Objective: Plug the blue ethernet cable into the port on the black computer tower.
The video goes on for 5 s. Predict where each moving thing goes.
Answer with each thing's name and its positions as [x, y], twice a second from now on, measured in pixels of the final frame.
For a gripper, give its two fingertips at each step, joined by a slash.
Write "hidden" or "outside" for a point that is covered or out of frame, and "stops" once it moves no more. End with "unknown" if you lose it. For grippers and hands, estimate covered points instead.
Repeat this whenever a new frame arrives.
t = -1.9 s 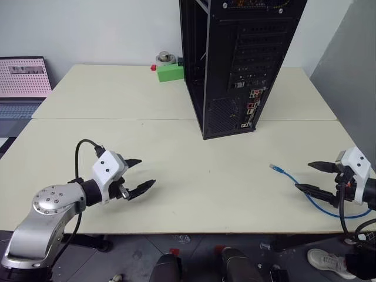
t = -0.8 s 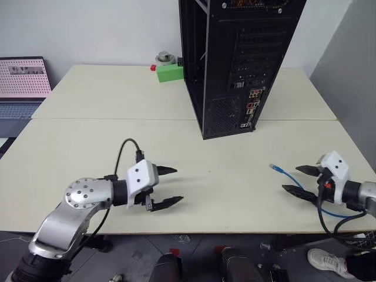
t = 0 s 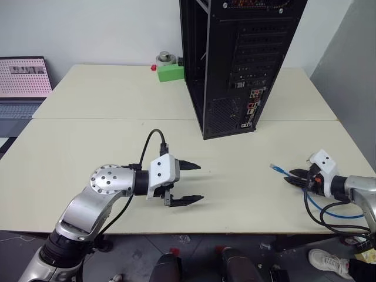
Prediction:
blue ethernet cable: [328, 201] [314, 188] [300, 187] [286, 186] [277, 186] [275, 186] [275, 183] [274, 183] [274, 183] [281, 177] [291, 170]
left gripper: [201, 168]/[204, 197] [200, 167]/[205, 193] [204, 170]/[206, 187] [207, 172]/[208, 182] [209, 175]/[209, 179] [210, 172]/[209, 178] [210, 166]/[210, 172] [210, 164]/[209, 169] [209, 162]/[208, 167] [207, 149]/[214, 158] [205, 134]/[222, 147]
right gripper: [289, 172]/[284, 178] [260, 170]/[260, 173] [244, 172]/[244, 175] [229, 174]/[228, 177] [219, 176]/[219, 179] [232, 159]/[229, 176] [218, 160]/[213, 176] [216, 161]/[212, 172] [213, 163]/[211, 167] [228, 148]/[226, 152] [246, 130]/[245, 134]

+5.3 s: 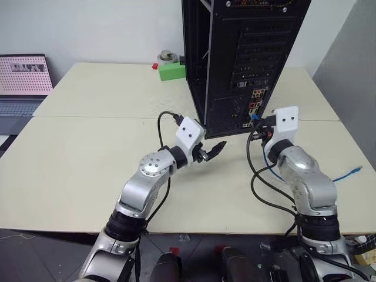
blue ethernet cable: [296, 166] [298, 163] [297, 162] [295, 160] [294, 159] stops
left gripper: [203, 125]/[227, 141] [203, 121]/[227, 137] [203, 119]/[228, 135] stops
right gripper: [257, 119]/[256, 122] [258, 113]/[257, 117] [256, 110]/[255, 114] [254, 106]/[253, 110] [252, 107]/[251, 111] [250, 107]/[249, 112] [251, 107]/[249, 112] [251, 107]/[250, 112] [251, 106]/[250, 110] stops

